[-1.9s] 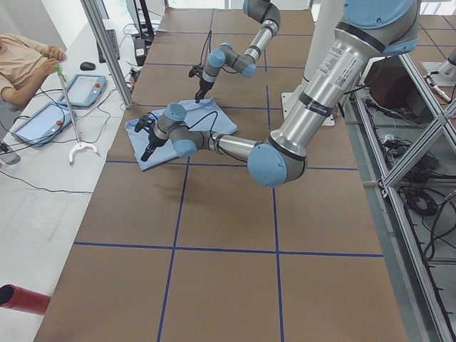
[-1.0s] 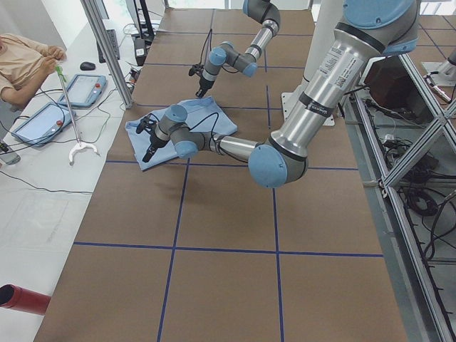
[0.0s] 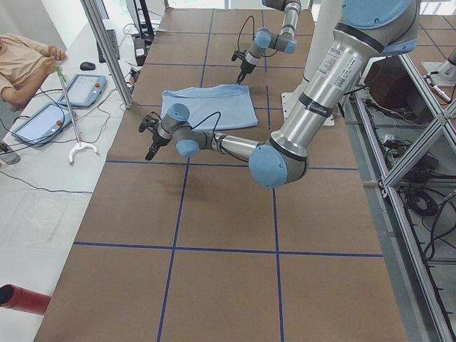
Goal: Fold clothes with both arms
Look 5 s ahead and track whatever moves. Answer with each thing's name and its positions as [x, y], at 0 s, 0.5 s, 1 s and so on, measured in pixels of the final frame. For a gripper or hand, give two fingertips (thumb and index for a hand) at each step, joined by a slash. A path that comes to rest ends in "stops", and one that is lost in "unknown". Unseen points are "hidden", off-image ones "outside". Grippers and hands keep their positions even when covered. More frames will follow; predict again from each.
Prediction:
robot's left gripper: [148, 159]/[155, 146] [148, 158]/[155, 145] [148, 158]/[155, 145] [149, 158]/[157, 145] [150, 157]/[158, 144] [151, 157]/[158, 144] [151, 158]/[158, 145] [151, 158]/[158, 145] [151, 158]/[159, 145] [152, 158]/[159, 145] [154, 152]/[161, 139]
robot's right gripper: [234, 88]/[234, 88] [244, 88]/[244, 86] [242, 85]/[242, 78] [249, 93]/[247, 84] [248, 93]/[247, 90] [248, 93]/[247, 90] [247, 92]/[247, 91] [245, 89]/[245, 89] [246, 83]/[246, 83] [248, 84]/[248, 83] [244, 82]/[245, 76]

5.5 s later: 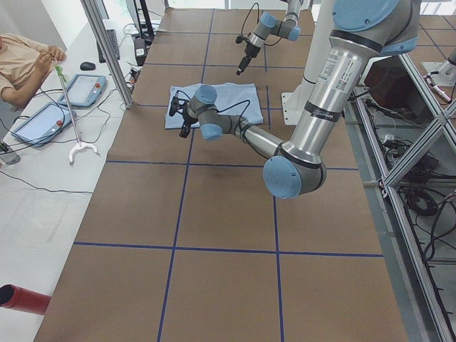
robot's left gripper: [183, 134]/[186, 118] [233, 117]/[231, 101] [252, 119]/[249, 110] [258, 124]/[254, 115] [261, 124]/[257, 116] [261, 123]/[258, 117] [261, 122]/[259, 117] stops
robot's right gripper: [237, 75]/[241, 73] [233, 74]/[238, 73] [232, 75]/[237, 73] [232, 75]/[237, 74] [232, 76]/[237, 74] [232, 76]/[237, 74] [232, 76]/[237, 75] [232, 78]/[238, 76] [236, 83]/[242, 78] [240, 87]/[245, 81] [240, 88]/[244, 83]

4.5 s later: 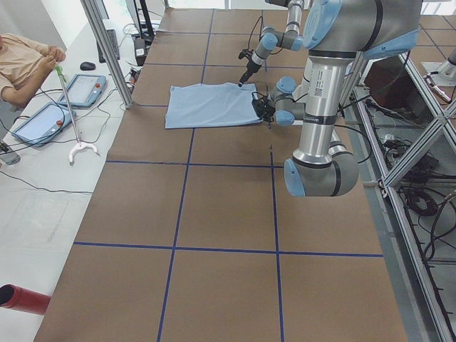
light blue cloth: [214, 106] [214, 106] [214, 106] [214, 106] [214, 106] [214, 106] [217, 105] [222, 103] [227, 101] [228, 101] [223, 103]
robot's left gripper: [261, 119]/[260, 118] [261, 119]/[260, 118] [261, 119]/[260, 119] [261, 119]/[260, 119] [261, 119]/[260, 119] [261, 119]/[260, 119] [261, 119]/[260, 119] [263, 109]/[263, 109] [271, 88]/[270, 88] [265, 84]/[264, 84] [239, 88]/[239, 88]
robot's right gripper: [240, 87]/[245, 81] [240, 88]/[244, 83] [237, 88]/[241, 83] [237, 88]/[241, 83] [237, 88]/[240, 84] [236, 89]/[239, 85] [237, 87]/[237, 87] [237, 83]/[237, 83] [250, 68]/[250, 68] [249, 69]/[250, 69] [233, 70]/[234, 70]

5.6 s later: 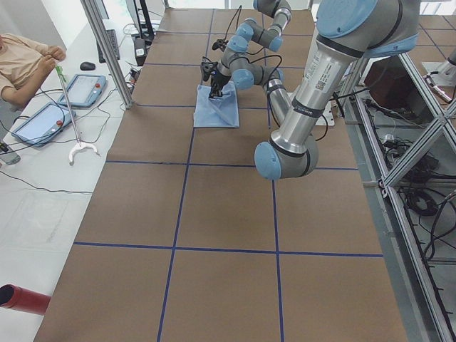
human hand on the left: [53, 58]/[56, 62] [53, 56]/[56, 61] [50, 55]/[53, 59] [46, 55]/[48, 58] [33, 47]/[36, 46] [22, 43]/[25, 40] [15, 43]/[18, 41] [10, 43]/[14, 41] stops
human hand on the right: [49, 54]/[53, 58] [48, 53]/[51, 57] [45, 52]/[46, 54] [40, 51]/[39, 50] [31, 46]/[27, 43] [23, 43]/[20, 40] [19, 43]/[16, 40] [16, 43]/[13, 40] stops
robot's left gripper: [210, 98]/[209, 98] [194, 112]/[194, 111] [191, 123]/[191, 123] [191, 124]/[192, 116] [194, 123]/[196, 110] stops
robot's right gripper: [216, 79]/[216, 78] [209, 85]/[209, 85] [208, 86]/[209, 85] [204, 85]/[209, 79] [212, 94]/[216, 85] [214, 105]/[217, 94] [216, 105]/[218, 93] [211, 100]/[210, 87] [192, 89]/[191, 75] [179, 85]/[178, 73] [189, 89]/[190, 78]

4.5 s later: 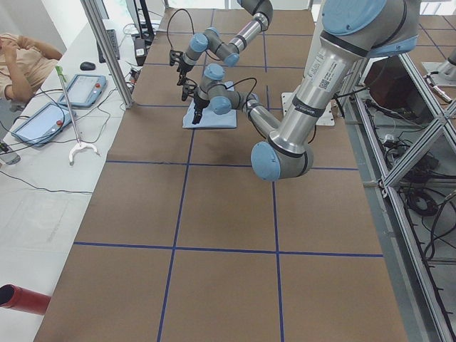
robot's left gripper: [194, 123]/[196, 110] [194, 123]/[196, 110] [194, 123]/[196, 110] [194, 124]/[196, 110] [194, 124]/[196, 111] [194, 125]/[196, 111] [195, 125]/[197, 112] [196, 126]/[197, 113] [195, 124]/[198, 110] [187, 123]/[194, 110] [175, 145]/[188, 132]
robot's right gripper: [179, 85]/[178, 73] [190, 90]/[191, 78] [196, 93]/[197, 84] [197, 90]/[197, 88] [194, 86]/[194, 86] [190, 82]/[190, 82] [189, 83]/[189, 83] [186, 87]/[187, 80] [191, 81]/[193, 71] [192, 44]/[191, 36] [203, 17]/[201, 10]

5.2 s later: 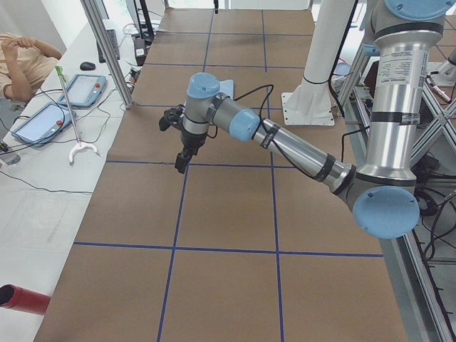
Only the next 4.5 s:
robot's left gripper: [180, 169]/[192, 153] [199, 214]/[207, 194] [216, 226]/[223, 203] [211, 228]/[218, 205] [214, 232]/[221, 209] [222, 246]/[228, 221] [221, 248]/[226, 222] [219, 245]/[224, 220] stops
robot's right gripper: [215, 15]/[214, 8] [234, 13]/[234, 7] [241, 11]/[240, 5] [239, 10]/[239, 4] [239, 10]/[238, 4] stops

